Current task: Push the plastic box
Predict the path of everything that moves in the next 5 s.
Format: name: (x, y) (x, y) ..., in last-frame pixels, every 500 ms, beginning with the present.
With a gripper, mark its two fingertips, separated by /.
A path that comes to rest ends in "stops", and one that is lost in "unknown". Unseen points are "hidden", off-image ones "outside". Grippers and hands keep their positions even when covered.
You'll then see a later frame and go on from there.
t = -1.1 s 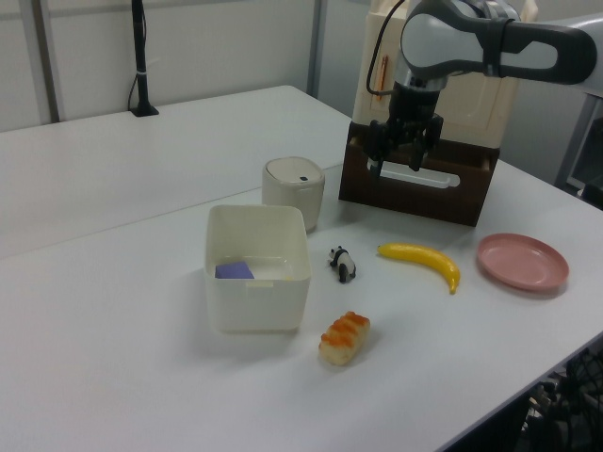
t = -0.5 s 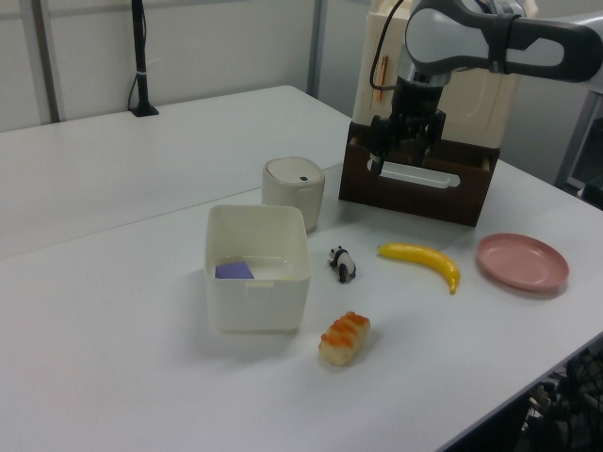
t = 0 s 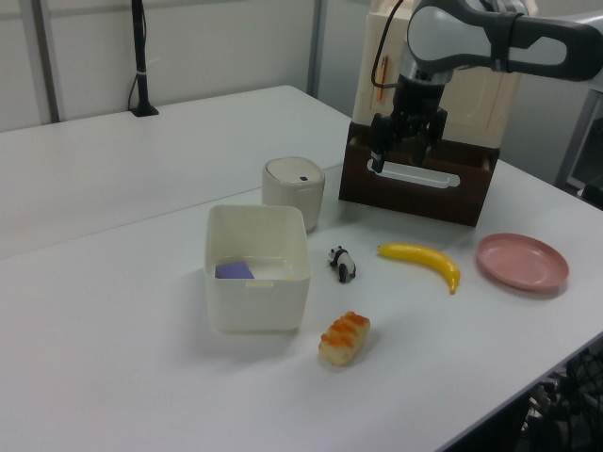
gripper: (415, 164)/(378, 171) (415, 163)/(378, 170) (423, 159)/(387, 166) (422, 159)/(387, 167) (421, 159)/(389, 169) (413, 175)/(399, 193) (404, 201)/(407, 221) (375, 215)/(378, 238) (360, 215)/(363, 239) (346, 234)/(350, 258) (335, 235)/(339, 261)

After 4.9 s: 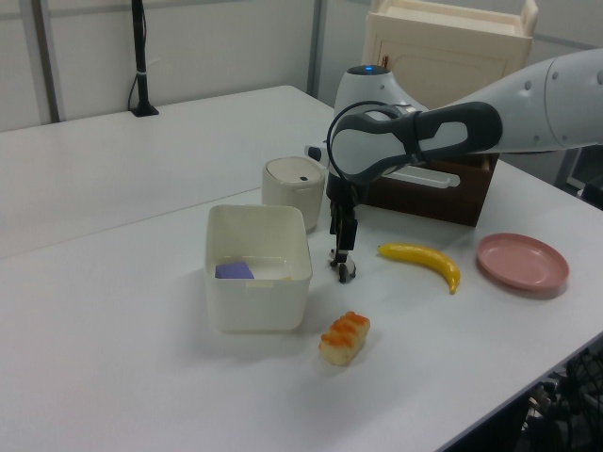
white plastic box: (257, 266) (254, 266) (235, 266) (218, 267) (204, 268) stops
gripper: (336, 235)/(340, 261) (316, 238)/(320, 265) (292, 236)/(292, 265) (275, 228)/(275, 258) (262, 228)/(262, 259) (259, 231)/(260, 262) (309, 226)/(312, 252) (380, 208)/(381, 228) (405, 184)/(393, 202) (399, 176)/(367, 189) (395, 176)/(359, 183)

